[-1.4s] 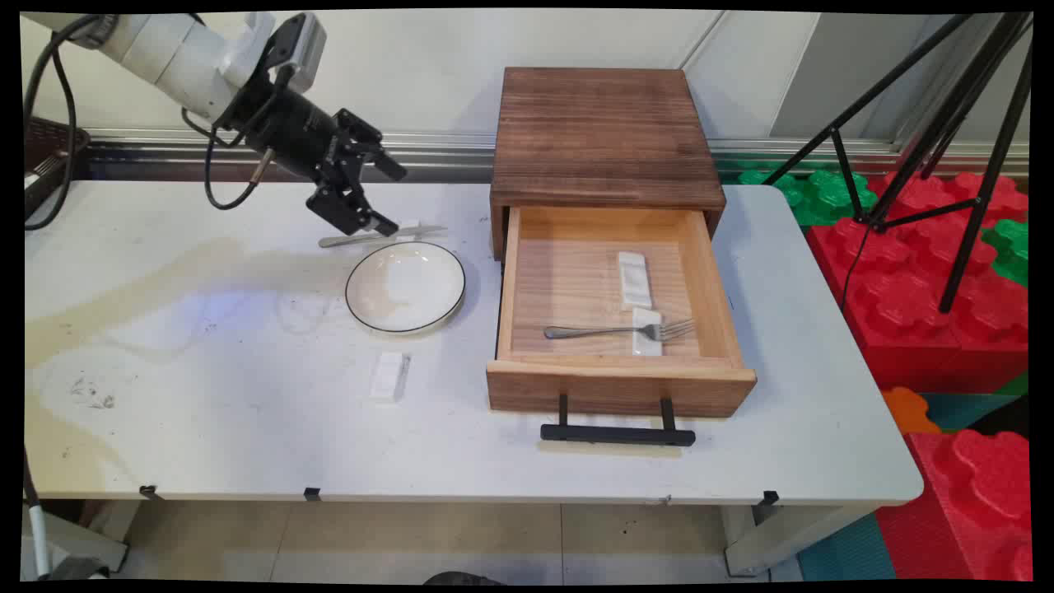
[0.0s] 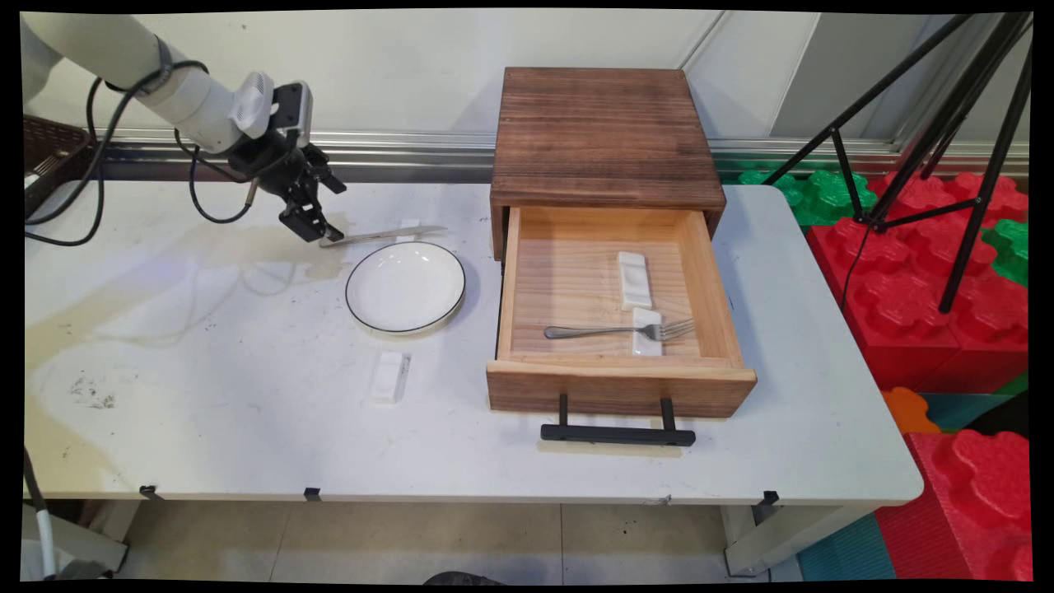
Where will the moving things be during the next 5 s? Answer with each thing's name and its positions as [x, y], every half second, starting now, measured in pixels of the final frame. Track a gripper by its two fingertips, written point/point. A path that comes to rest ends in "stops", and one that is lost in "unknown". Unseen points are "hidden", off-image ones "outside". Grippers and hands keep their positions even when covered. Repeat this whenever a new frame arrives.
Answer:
silver table knife: [382, 236] [382, 236] [382, 236] [382, 235] [383, 233] [384, 231] [382, 229] [378, 224] [370, 214] [369, 199] [392, 177]
black robot gripper: [338, 239]/[343, 189] [347, 242]/[350, 195] [355, 246]/[358, 200] [363, 248]/[364, 205] [366, 244]/[368, 215] [369, 240]/[371, 226] [369, 237]/[370, 228] [364, 232]/[366, 224] [355, 222]/[358, 214] [356, 207]/[359, 199] [374, 189]/[379, 179]

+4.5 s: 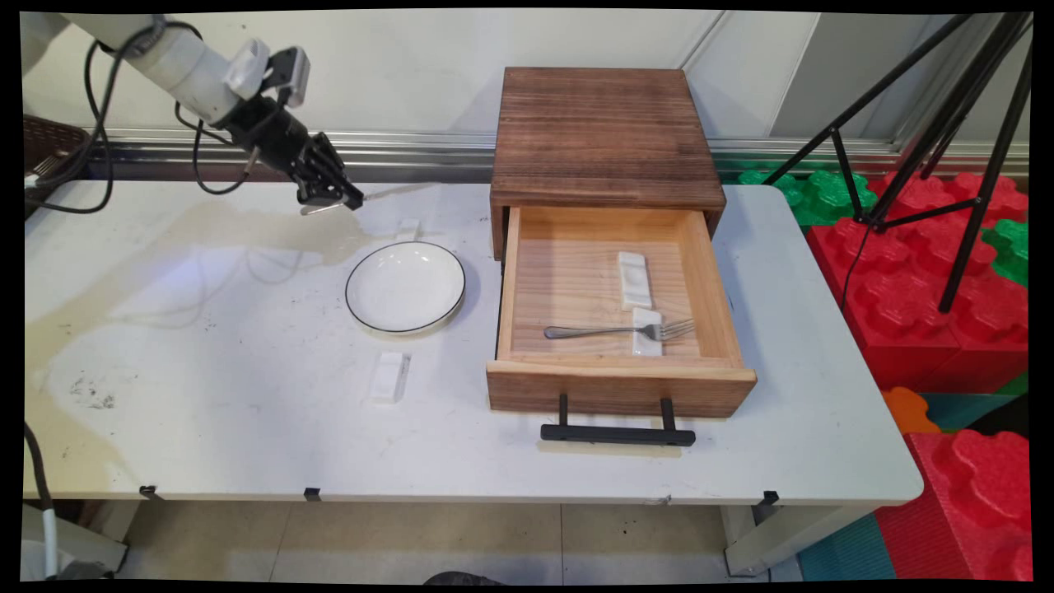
silver table knife: [369, 198] [394, 176] [431, 167] [482, 172] [524, 187] [563, 204] [588, 221] [604, 238] [615, 254] [614, 263] [611, 274]
black robot gripper: [356, 206]/[359, 198] [376, 187]/[381, 178] [410, 182]/[415, 170] [459, 188]/[464, 176] [501, 202]/[505, 191] [540, 217]/[544, 207] [565, 234]/[569, 223] [584, 250]/[587, 239] [596, 264]/[599, 253] [595, 272]/[599, 262] [595, 282]/[598, 262]

